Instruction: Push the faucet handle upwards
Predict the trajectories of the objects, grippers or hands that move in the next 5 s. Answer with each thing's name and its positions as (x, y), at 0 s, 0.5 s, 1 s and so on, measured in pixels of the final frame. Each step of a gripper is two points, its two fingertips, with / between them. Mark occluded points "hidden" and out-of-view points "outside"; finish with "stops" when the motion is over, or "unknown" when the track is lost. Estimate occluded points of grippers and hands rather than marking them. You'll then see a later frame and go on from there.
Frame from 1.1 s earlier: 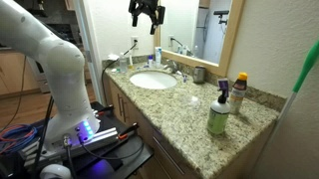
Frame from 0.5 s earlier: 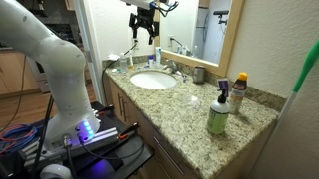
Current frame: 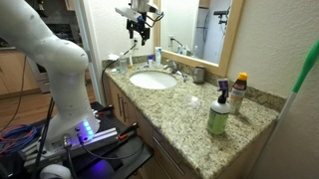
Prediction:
black robot gripper: (131, 38)/(143, 45) (136, 46)/(147, 49) (142, 51)/(153, 52) (148, 55)/(157, 55) (155, 59)/(162, 58) (161, 57)/(167, 59) (166, 59)/(170, 61) (170, 61)/(172, 62) (170, 60)/(172, 61) (170, 57)/(172, 58) (170, 54)/(172, 55)

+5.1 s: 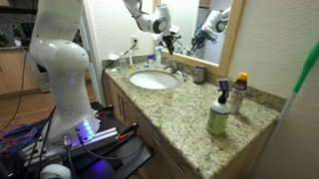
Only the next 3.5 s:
black robot gripper: (170, 53)/(172, 54) (169, 56)/(171, 57) (168, 58)/(169, 59) (167, 60)/(169, 61) (168, 60)/(169, 61) (168, 59)/(170, 60) (170, 53)/(172, 54) (173, 48)/(174, 48)

